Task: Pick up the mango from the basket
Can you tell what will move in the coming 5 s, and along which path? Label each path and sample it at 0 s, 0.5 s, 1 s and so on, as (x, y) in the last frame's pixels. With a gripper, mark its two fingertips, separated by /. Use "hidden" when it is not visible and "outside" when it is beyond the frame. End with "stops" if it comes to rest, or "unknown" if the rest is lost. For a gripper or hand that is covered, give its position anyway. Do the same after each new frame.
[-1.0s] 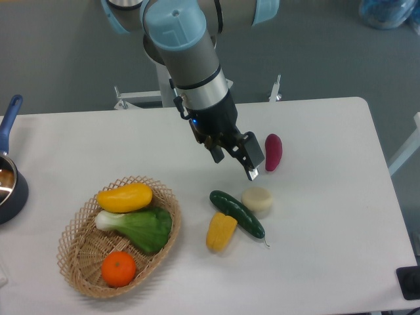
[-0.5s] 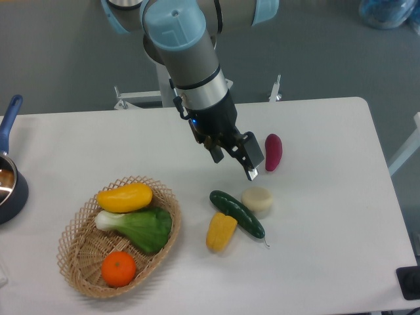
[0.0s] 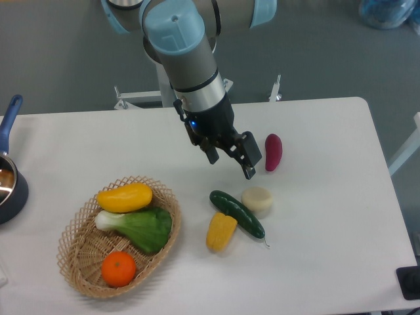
yellow mango: (125, 198) (125, 198) (125, 198) (125, 198) (125, 198) (125, 198) (125, 198) (125, 198) (124, 199) (137, 198) (169, 197)
gripper: (258, 173)/(224, 161) (237, 166)/(200, 159) (195, 177)/(158, 172) (160, 192)/(127, 181) (145, 207)/(120, 185) (144, 209)/(120, 186) (142, 210)/(119, 187) (144, 213)/(120, 190) (143, 209)/(129, 197) (147, 202)/(137, 193) (180, 198)/(164, 191)

